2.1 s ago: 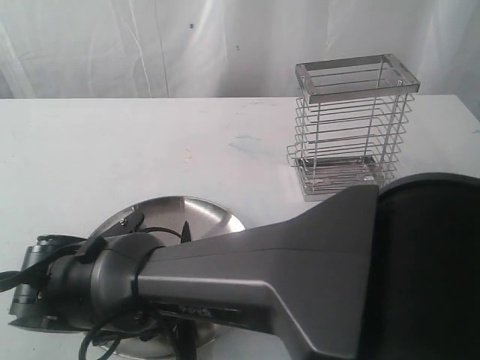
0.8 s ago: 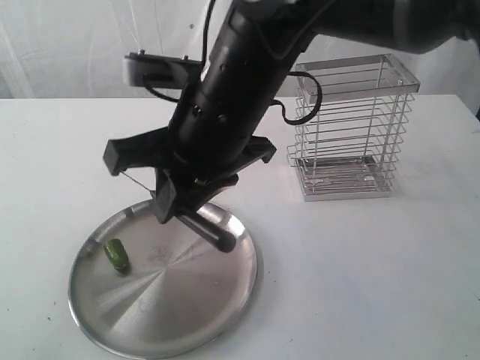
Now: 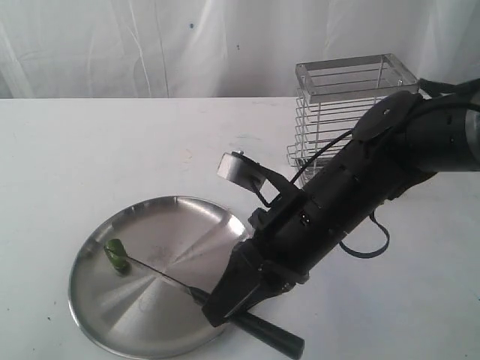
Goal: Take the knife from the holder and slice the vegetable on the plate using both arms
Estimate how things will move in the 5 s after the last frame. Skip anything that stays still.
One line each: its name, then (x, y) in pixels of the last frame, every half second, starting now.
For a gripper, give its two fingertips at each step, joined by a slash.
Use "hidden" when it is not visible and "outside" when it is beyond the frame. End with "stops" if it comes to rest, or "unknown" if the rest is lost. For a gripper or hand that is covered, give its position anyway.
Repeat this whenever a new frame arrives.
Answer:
black-handled knife: (210, 304) (199, 288) (194, 270) (210, 255) (247, 229) (256, 221) (256, 217) (256, 214) (256, 213) stops
green cucumber piece: (117, 255) (117, 255) (117, 255) (117, 255) (117, 255) (117, 255) (117, 255) (117, 255) (121, 254) (126, 253) (161, 254)
robot's left gripper: outside outside outside outside (58, 203)/(61, 203) (80, 239)/(106, 233) (84, 262)/(116, 250) (99, 246)/(143, 223) (106, 261)/(147, 240) (121, 251)/(143, 240) (125, 228)/(144, 235)
robot's right gripper: (206, 319)/(215, 316) (201, 309)/(212, 308) (179, 256)/(191, 256) (203, 261)/(214, 263) (237, 233)/(247, 238) (247, 225)/(257, 229) (248, 223)/(257, 227) (248, 219)/(257, 223) stops

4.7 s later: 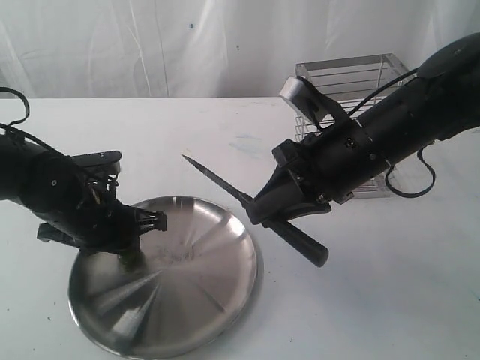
black-handled knife: (256, 211) (256, 208) (265, 191) (271, 205) (270, 207) (269, 210) (269, 211) (269, 209) (254, 209) (215, 233) (170, 264)
green cucumber piece: (127, 253) (178, 255) (186, 263) hidden hidden hidden hidden hidden (161, 264) hidden hidden
robot's left gripper: (121, 249)/(143, 243) (152, 240)/(166, 253) (191, 254)/(192, 276) (186, 266)/(190, 285) (184, 258)/(191, 275) (178, 235)/(186, 252) (168, 254)/(173, 273) (164, 251)/(176, 279) (141, 235)/(150, 268) (98, 183)/(102, 184) (134, 145)/(136, 145)
robot's right gripper: (248, 217)/(257, 220) (248, 216)/(258, 221) (251, 196)/(262, 202) (254, 206)/(266, 212) (253, 211)/(265, 218) (254, 210)/(265, 217) (252, 215)/(264, 222) (253, 213)/(265, 219) (245, 212)/(257, 219) (197, 240)/(211, 246) (132, 277)/(148, 284)

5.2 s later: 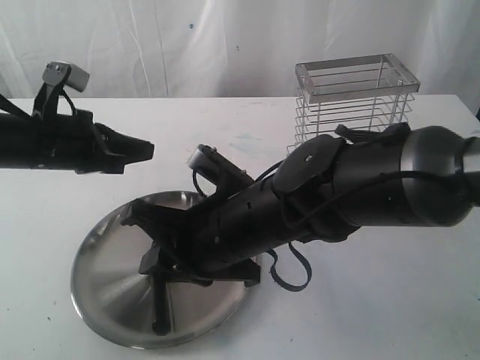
black-handled knife: (160, 271) (165, 306) (172, 300) (171, 299) (165, 296) (173, 301) (173, 301) (174, 301) (174, 301) (173, 301) (173, 275)
green cucumber piece: hidden (161, 261) (161, 261) (161, 261) hidden (161, 261) (161, 261) (163, 259) (165, 257) (165, 253) (171, 245)
robot's left gripper: (154, 151)/(155, 151) (151, 162)/(152, 162) (152, 160)/(154, 160) (153, 159)/(154, 160) (158, 158)/(159, 159) (158, 158)/(160, 158) (164, 164)/(165, 164) (166, 162)/(167, 162) (173, 176)/(174, 176) (179, 181)/(180, 181) (172, 183)/(173, 182)
robot's right gripper: (140, 268)/(155, 275) (148, 319)/(165, 322) (158, 313)/(174, 317) (156, 313)/(173, 317) (145, 308)/(162, 311) (155, 313)/(171, 316) (156, 309)/(172, 313) (153, 314)/(169, 318) (156, 322)/(172, 326) (155, 323)/(171, 326) (153, 293)/(168, 299)

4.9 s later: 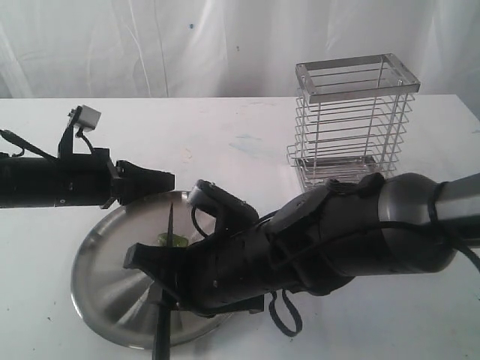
black-handled knife: (163, 285) (211, 237) (233, 232) (230, 237) (227, 241) (227, 241) (227, 241) (229, 236) (231, 232) (231, 232) (203, 248)
green cucumber piece: (173, 243) (167, 251) (169, 249) (169, 249) (169, 249) (169, 249) (169, 249) (166, 245) (169, 250) (168, 254) hidden
robot's left gripper: (177, 182)/(178, 182) (164, 201)/(164, 202) (157, 233)/(155, 235) (167, 209)/(158, 241) (174, 223)/(164, 256) (173, 233)/(163, 264) (170, 238)/(164, 258) (160, 242)/(163, 256) (164, 246)/(172, 257) (160, 251)/(170, 263) (159, 250)/(175, 270)
robot's right gripper: (146, 300)/(162, 306) (193, 247)/(206, 255) (212, 238)/(224, 246) (205, 247)/(218, 254) (205, 247)/(218, 254) (205, 247)/(218, 254) (205, 247)/(218, 254) (208, 242)/(220, 250) stops

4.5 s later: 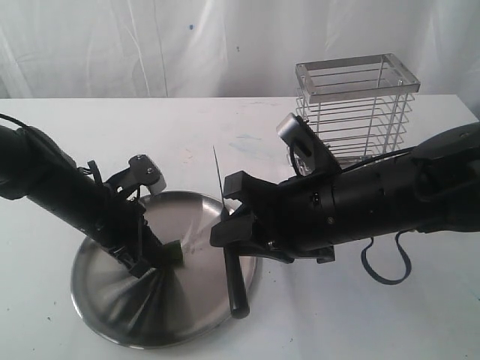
black-handled knife: (231, 232) (203, 248) (174, 263) (145, 279) (140, 288) (175, 268) (187, 292) (185, 286) (181, 288) (180, 295) (181, 295)
robot's left gripper: (160, 251)/(170, 263) (159, 250)/(175, 270) (153, 210)/(170, 235) (120, 141)/(122, 142) (163, 147)/(164, 147) (175, 142)/(176, 142) (195, 168)/(196, 169) (198, 173)/(199, 174) (200, 168)/(201, 169) (201, 167)/(202, 168) (196, 189)/(197, 189)
robot's right gripper: (209, 239)/(222, 246) (208, 240)/(220, 248) (207, 240)/(219, 248) (122, 284)/(137, 293) (110, 307)/(126, 316) (153, 262)/(162, 277) (165, 290)/(175, 302) (162, 290)/(172, 301) (163, 282)/(174, 293) (161, 298)/(172, 307) (161, 297)/(172, 307)

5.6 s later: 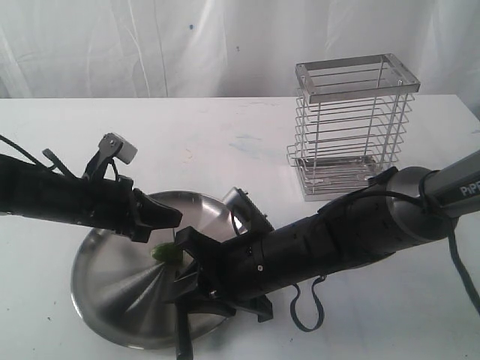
black-handled knife: (181, 295) (185, 298) (184, 306) (180, 316) (180, 322) (182, 326) (182, 323) (178, 312) (177, 314) (175, 316) (175, 322)
green cucumber piece: (167, 253) (166, 255) (166, 258) (164, 269) (171, 278) (178, 284) (181, 282) (186, 274) (183, 278) (181, 282) hidden
round steel plate: (163, 269) (163, 269) (163, 269) (162, 277) stops
robot's left gripper: (183, 219)/(184, 219) (183, 240)/(185, 240) (183, 240)/(184, 240) (181, 244)/(182, 244) (180, 244)/(182, 245) (190, 229)/(191, 230) (183, 241)/(184, 241) (184, 235)/(185, 236) (201, 234)/(201, 234) (207, 246)/(208, 246) (208, 246)/(209, 246)
robot's right gripper: (162, 297)/(173, 306) (165, 301)/(176, 310) (166, 312)/(177, 321) (163, 344)/(176, 352) (157, 358)/outside outside (154, 357)/outside (157, 322)/(168, 335) (155, 317)/(166, 330) (139, 343)/(152, 356) (139, 345)/(151, 358)

